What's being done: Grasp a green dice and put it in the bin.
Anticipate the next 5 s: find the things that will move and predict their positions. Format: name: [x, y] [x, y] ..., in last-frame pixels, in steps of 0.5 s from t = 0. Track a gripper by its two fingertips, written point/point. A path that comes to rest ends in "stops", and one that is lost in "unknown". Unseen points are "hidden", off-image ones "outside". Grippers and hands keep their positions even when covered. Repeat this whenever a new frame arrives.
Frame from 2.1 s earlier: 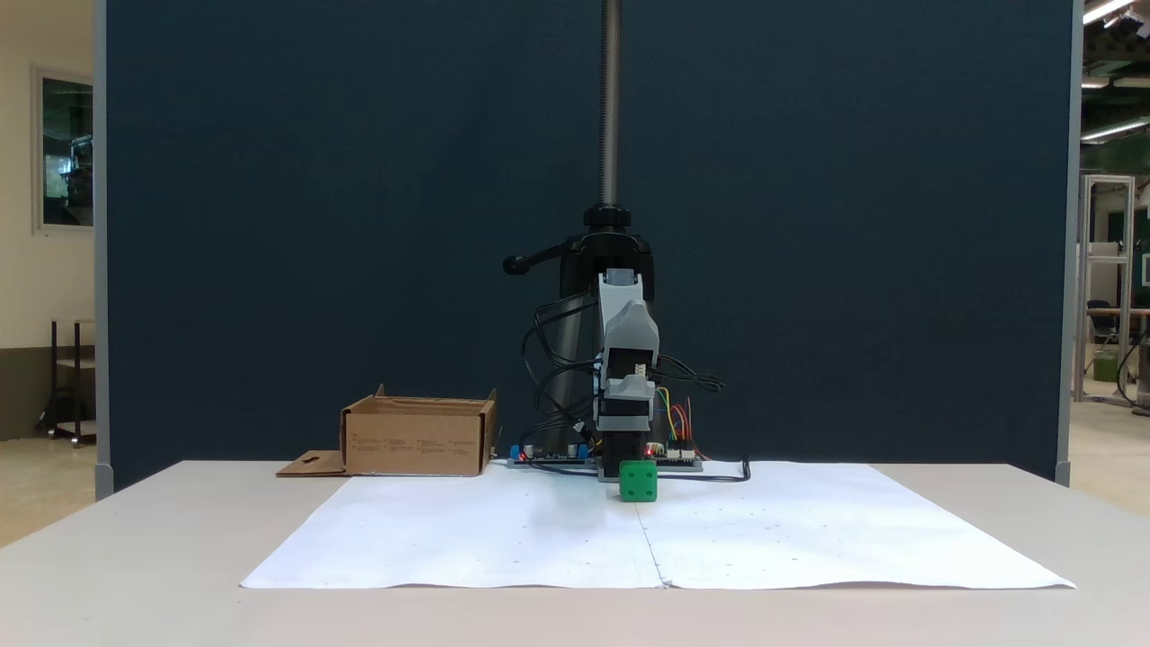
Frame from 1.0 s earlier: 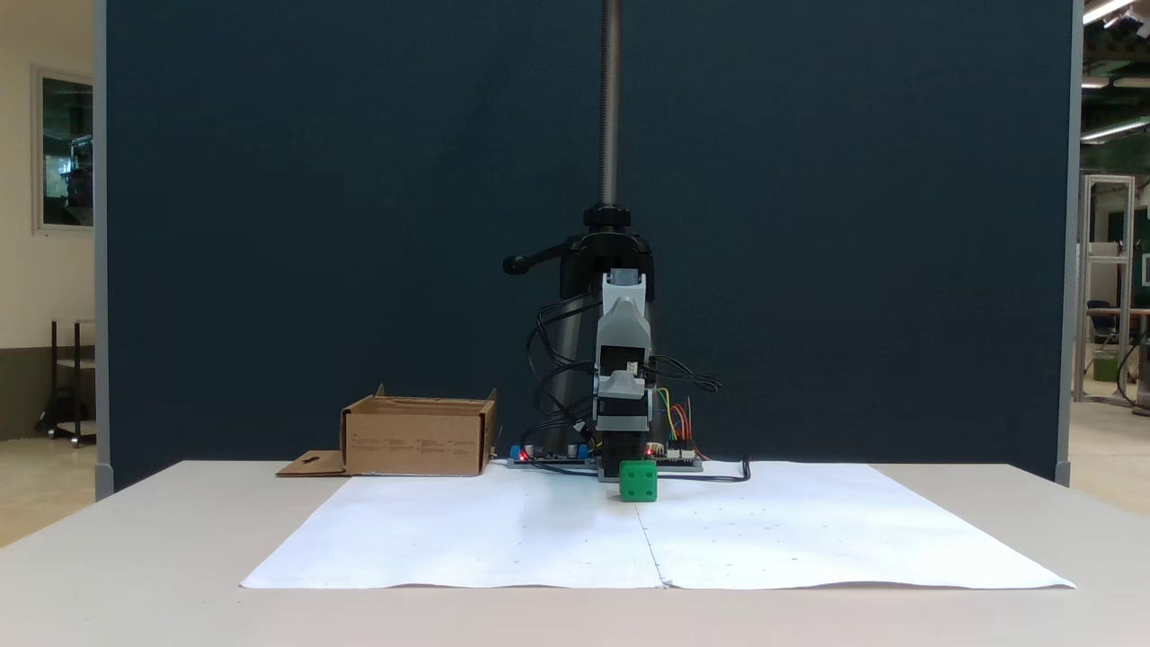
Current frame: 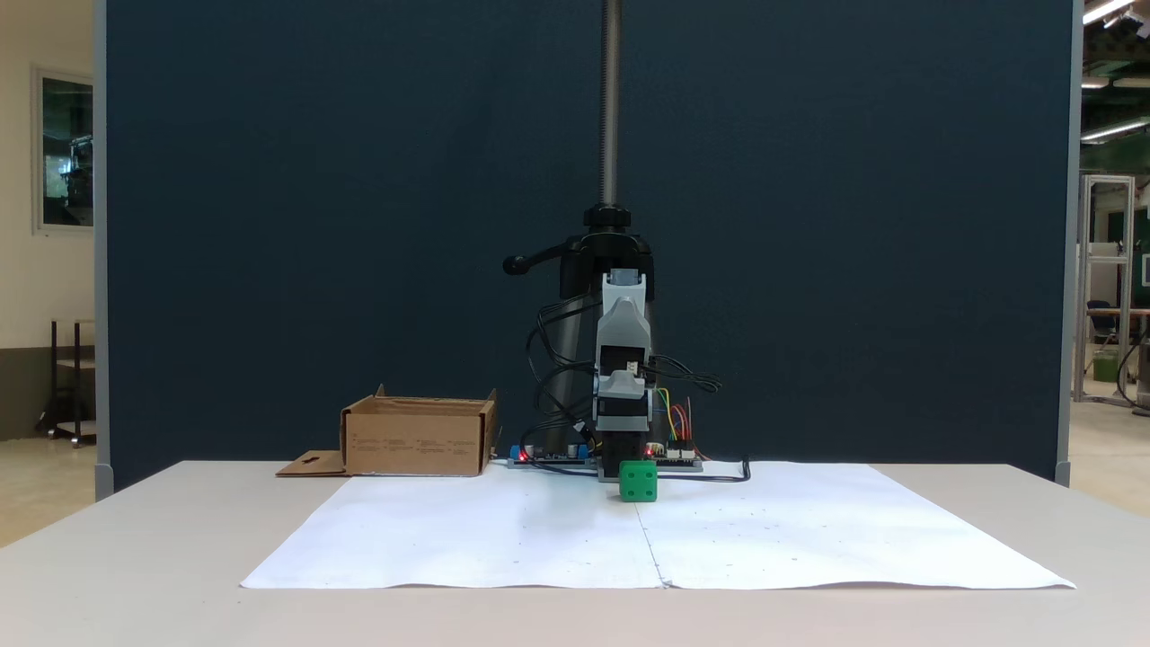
gripper: [626, 302]/[625, 361] [628, 315]/[627, 375] [638, 335]/[636, 393] [644, 353]/[640, 395] [637, 379]/[637, 396] [635, 397]/[636, 408] [635, 435]/[634, 434] [637, 449]/[635, 444] [639, 462]/[634, 452] [641, 467]/[636, 460] [643, 480]/[637, 473]

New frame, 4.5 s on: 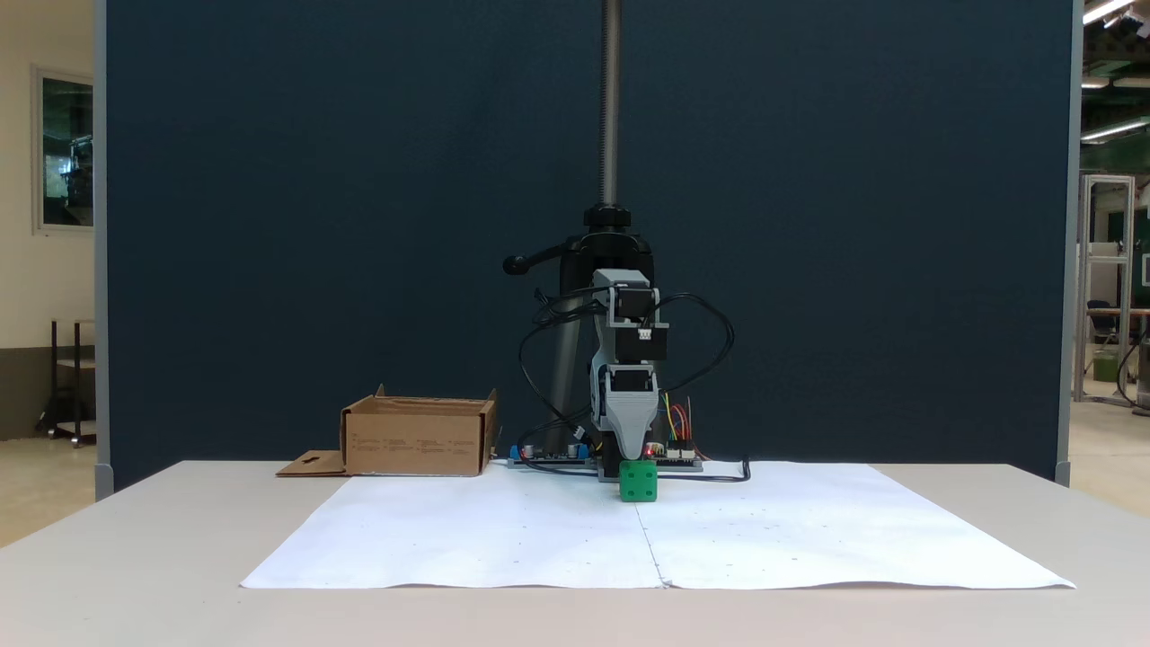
gripper: [641, 467]/[636, 460] [643, 480]/[637, 473] [644, 493]/[637, 488] [644, 494]/[638, 488] [646, 499]/[638, 492] [651, 499]/[642, 495] [650, 505]/[641, 500] [650, 507]/[641, 501] [646, 509]/[639, 502] [641, 510]/[637, 504] [637, 510]/[635, 507]

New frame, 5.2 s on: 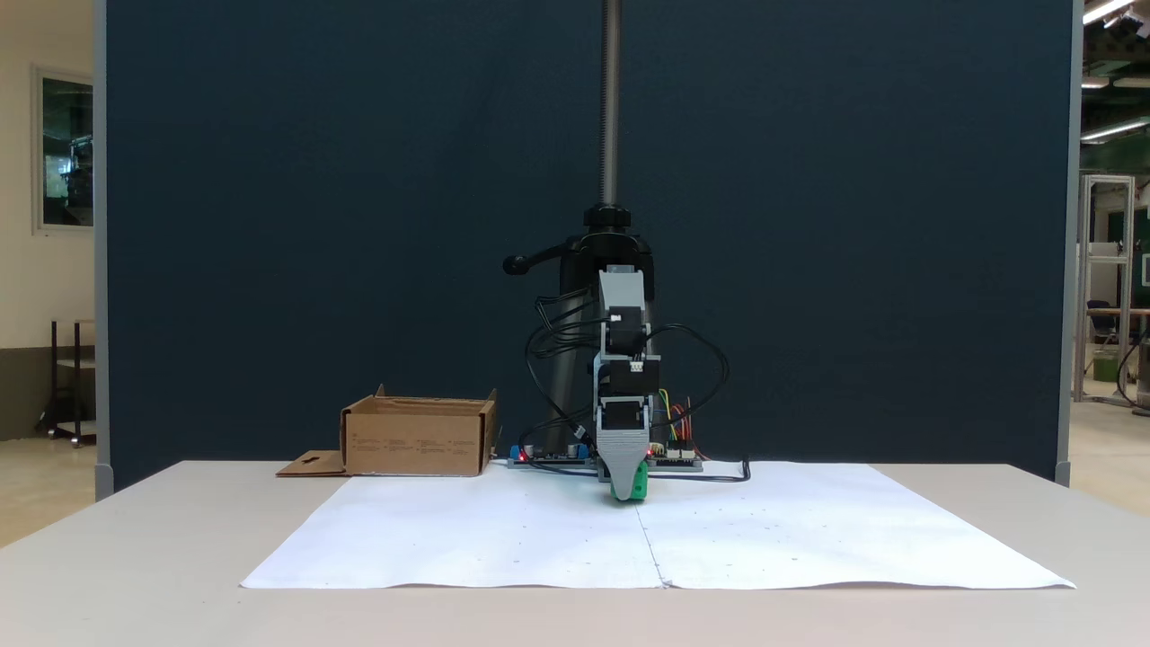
green dice: [629, 480] [551, 438] [472, 396] [410, 363] hidden hidden hidden hidden hidden hidden hidden
gripper: [630, 508]/[631, 507] [548, 402]/[558, 424] [394, 374]/[414, 397] [386, 367]/[402, 385] [415, 398]/[434, 411] [402, 406]/[427, 421] [386, 373]/[421, 399] [433, 305]/[463, 350] [591, 297]/[600, 349] [626, 414]/[630, 455] [627, 440]/[629, 484]

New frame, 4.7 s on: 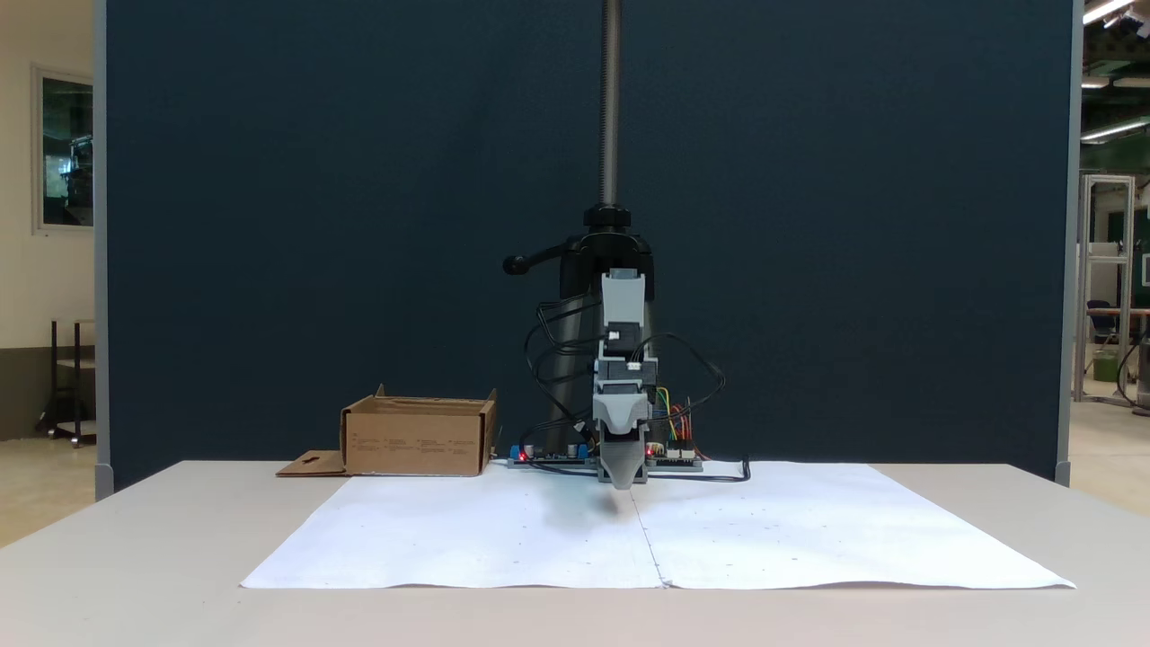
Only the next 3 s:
gripper: [626, 432]/[630, 474] [630, 424]/[629, 473] [633, 369]/[629, 428] [632, 324]/[628, 384] [642, 324]/[638, 384] stops

